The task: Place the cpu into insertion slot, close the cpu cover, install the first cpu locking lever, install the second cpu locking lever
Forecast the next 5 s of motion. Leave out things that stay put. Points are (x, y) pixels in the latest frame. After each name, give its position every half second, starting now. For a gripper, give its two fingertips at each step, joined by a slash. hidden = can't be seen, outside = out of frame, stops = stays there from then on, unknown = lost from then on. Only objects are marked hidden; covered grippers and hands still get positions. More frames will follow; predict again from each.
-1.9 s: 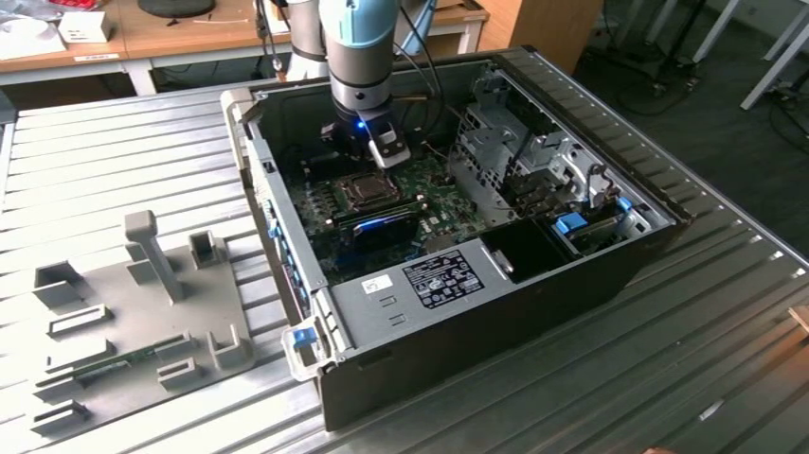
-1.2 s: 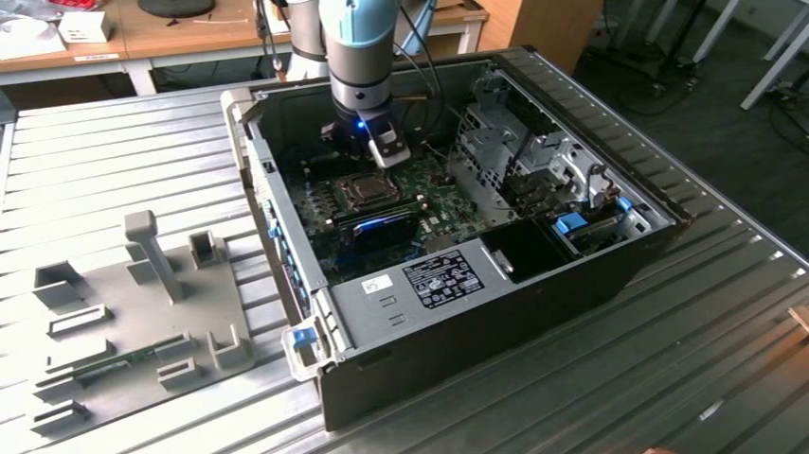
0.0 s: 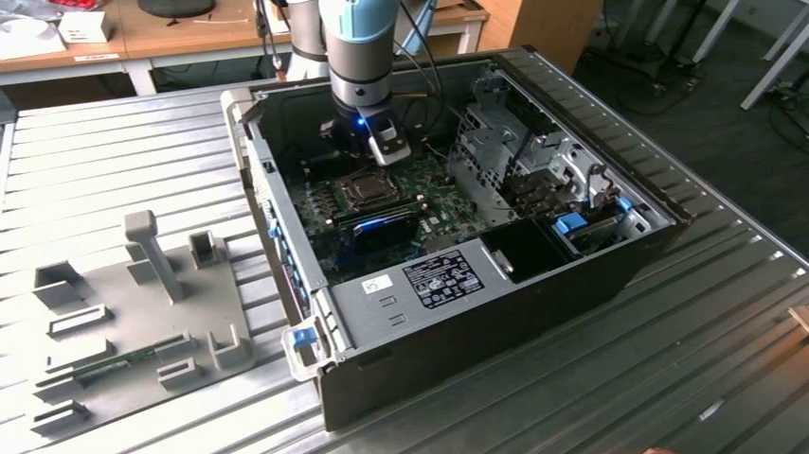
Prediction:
gripper: (364, 162)/(364, 162) (364, 162)/(364, 162) (364, 160)/(364, 160) (364, 155)/(364, 155) stops

